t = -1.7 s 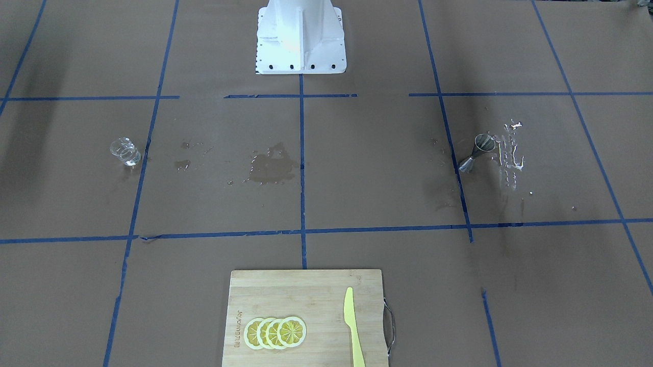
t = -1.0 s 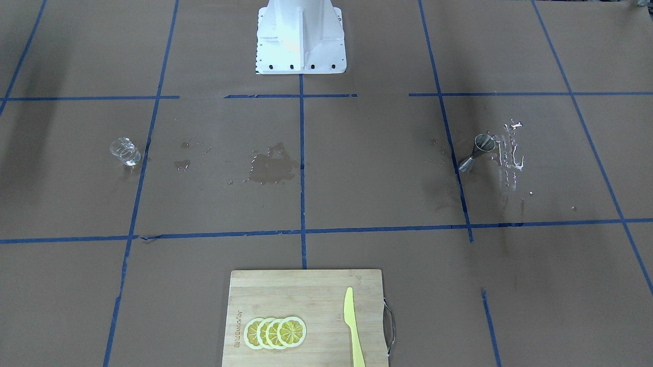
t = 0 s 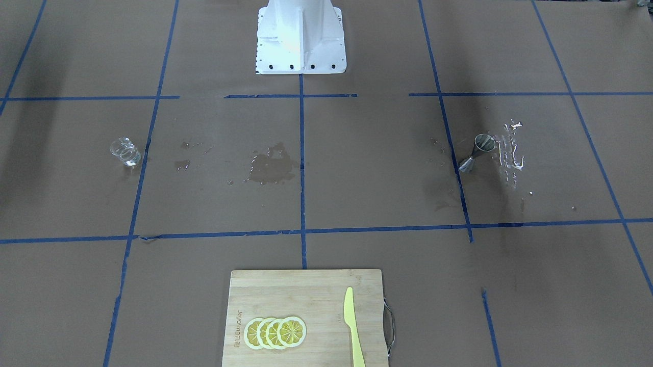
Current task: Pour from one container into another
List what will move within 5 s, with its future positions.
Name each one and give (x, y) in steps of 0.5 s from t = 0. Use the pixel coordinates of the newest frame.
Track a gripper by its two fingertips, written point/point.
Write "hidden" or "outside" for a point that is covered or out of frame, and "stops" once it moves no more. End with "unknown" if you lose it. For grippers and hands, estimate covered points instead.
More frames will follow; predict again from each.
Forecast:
robot's left gripper: outside outside outside outside outside/(651, 113) (625, 140)/(587, 114) (566, 139)/(533, 114) (534, 143)/(500, 124) (517, 140)/(483, 126) (500, 148)/(467, 137) (485, 153)/(452, 143)

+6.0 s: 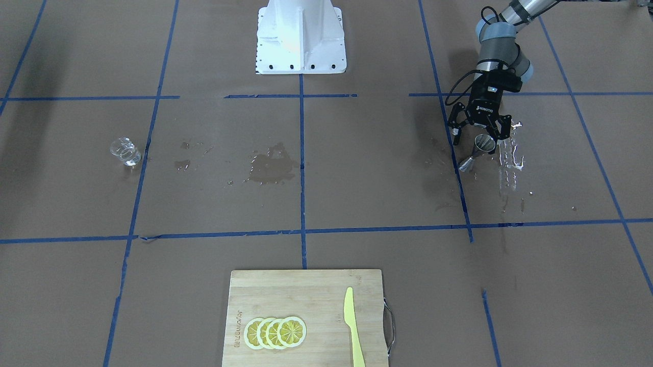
steel jigger: (477, 151) (477, 151) (477, 151) (477, 151) (477, 151) (477, 151) (477, 151) (477, 150) (477, 149) (469, 143) (455, 135)
robot's left gripper: (490, 154)/(457, 146) (491, 156)/(459, 149) (497, 162)/(465, 155) (494, 164)/(464, 157) (489, 165)/(463, 158) (484, 165)/(464, 160) (483, 165)/(464, 161) (481, 165)/(465, 161) (471, 163)/(463, 160) (476, 159)/(468, 156) (453, 150)/(445, 145)

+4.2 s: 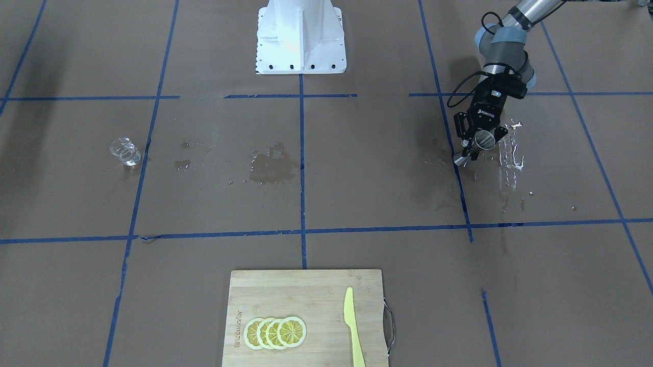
steel jigger: (476, 148) (463, 140) (445, 133) (405, 132) (351, 129) (324, 121) (296, 113) (285, 111) stops
robot's left gripper: (472, 161)/(465, 158) (470, 155)/(462, 152) (442, 147)/(435, 142) (401, 150)/(397, 143) (339, 141)/(337, 134) (292, 124)/(290, 116) (281, 124)/(280, 116) (282, 125)/(281, 118) stops
robot's right gripper: outside outside outside outside outside outside outside (37, 135)/outside (94, 139)/(55, 138) (129, 137)/(90, 136) (133, 141)/(95, 139)

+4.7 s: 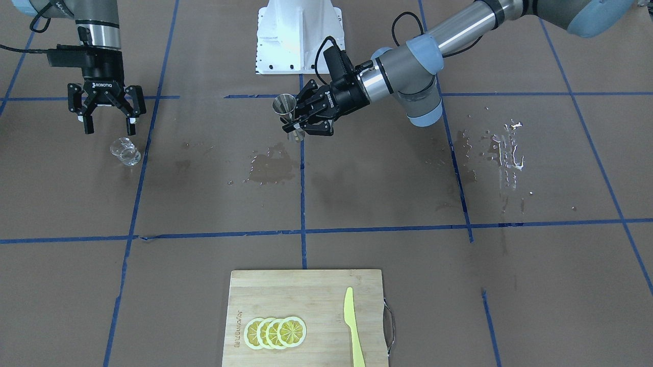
steel jigger: (289, 114) (289, 115) (290, 115) (291, 115) (292, 116) (293, 117) (294, 117) (295, 117) (295, 118) (298, 125) (301, 132)
robot's left gripper: (284, 129)/(282, 122) (285, 129)/(283, 122) (286, 130)/(284, 122) (286, 130)/(285, 122) (288, 130)/(286, 123) (289, 130)/(288, 123) (290, 130)/(288, 123) (290, 130)/(288, 123) (290, 131)/(288, 123) (295, 137)/(293, 130) (298, 147)/(296, 139)
robot's right gripper: (132, 138)/(92, 137) (135, 142)/(96, 140) (138, 150)/(101, 148) (138, 153)/(100, 150) (143, 155)/(106, 153) (147, 158)/(110, 155) (144, 160)/(110, 157) (139, 162)/(116, 161) (138, 162)/(118, 161) (143, 158)/(123, 158) (143, 159)/(123, 159)

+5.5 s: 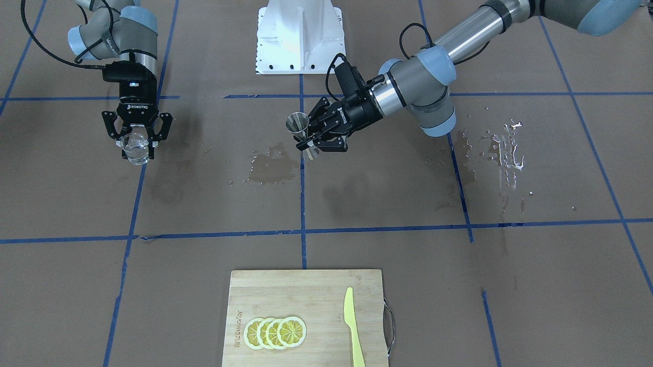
clear glass measuring cup: (136, 149) (170, 136) (204, 124) (237, 121) (252, 119) (263, 117) (271, 115) (270, 113) stops
robot's right gripper: (151, 162)/(128, 162) (169, 155)/(145, 155) (218, 140)/(192, 142) (251, 137)/(227, 137) (266, 135)/(244, 134) (270, 136)/(249, 133) (274, 133)/(256, 129) (270, 132)/(257, 126) stops

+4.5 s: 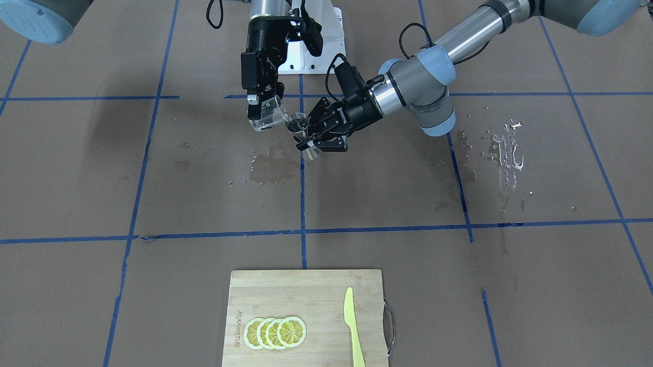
steel jigger: (302, 134) (302, 134) (303, 134) (303, 135) (306, 136) (317, 137) (328, 138) (366, 133) (410, 126) (461, 112) (495, 104)
clear glass measuring cup: (268, 112) (269, 108) (269, 104) (268, 101) (253, 115) (246, 125) (239, 135) stops
robot's left gripper: (298, 148)/(296, 141) (298, 148)/(296, 141) (298, 148)/(296, 140) (299, 148)/(297, 141) (300, 149)/(297, 141) (303, 151)/(300, 143) (321, 152)/(319, 145) (354, 151)/(351, 144) (402, 139)/(398, 132) (452, 124)/(447, 118) (489, 117)/(483, 111)
robot's right gripper: (267, 132)/(257, 125) (268, 132)/(257, 125) (270, 123)/(256, 116) (274, 121)/(255, 116) (255, 138)/(233, 134) (246, 149)/(223, 146) (245, 155)/(222, 153) stops

